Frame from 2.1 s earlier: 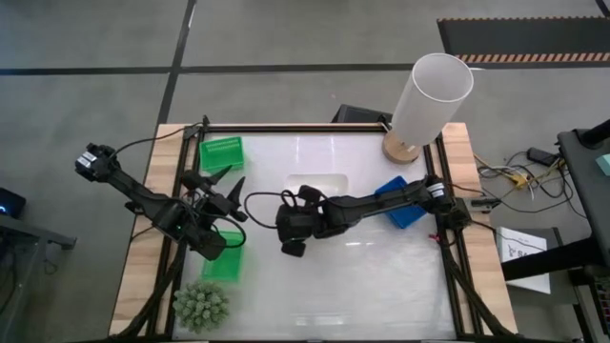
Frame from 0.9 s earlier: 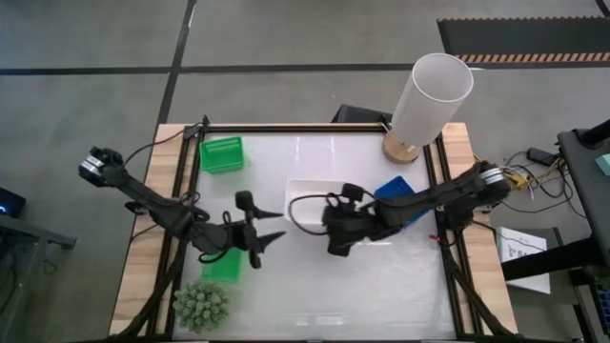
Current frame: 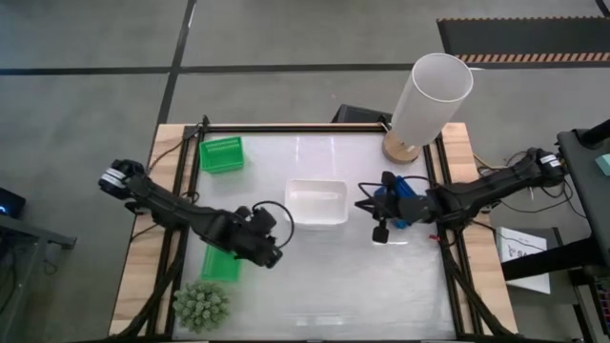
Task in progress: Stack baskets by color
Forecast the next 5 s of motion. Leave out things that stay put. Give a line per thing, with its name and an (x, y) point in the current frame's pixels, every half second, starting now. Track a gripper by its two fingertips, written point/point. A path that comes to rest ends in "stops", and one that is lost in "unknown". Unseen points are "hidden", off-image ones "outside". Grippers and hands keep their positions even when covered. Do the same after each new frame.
green basket: (222, 256) (221, 256) (215, 252) (207, 252) (207, 252) (207, 252) (210, 246) (227, 217) (244, 189) (227, 148) (221, 147)
robot's left gripper: (273, 233)/(277, 238) (245, 260)/(251, 263) (241, 257)/(246, 259) (244, 258)/(244, 258) (250, 214)/(250, 214) (244, 241)/(244, 241) (217, 248)/(226, 253) (224, 252)/(224, 252) (251, 232)/(251, 232) (234, 164)/(234, 164) (225, 156)/(225, 156)

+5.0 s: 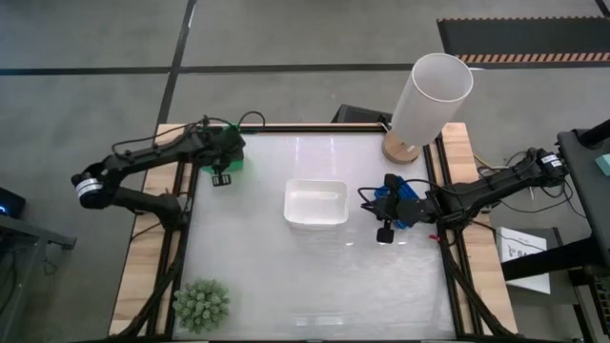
robot's left gripper: (225, 156)/(225, 156) (225, 156)/(225, 156) (225, 153)/(227, 159) (241, 157)/(244, 163) (274, 210)/(273, 219) (262, 222)/(262, 225) (251, 211)/(251, 213) (244, 207)/(244, 209) stops
robot's right gripper: (361, 206)/(361, 206) (361, 206)/(361, 206) (361, 206)/(361, 206) (362, 207)/(362, 207) (362, 213)/(362, 213) (375, 213)/(375, 213) (384, 208)/(384, 208) (391, 201)/(391, 201) (386, 206)/(386, 206) stops

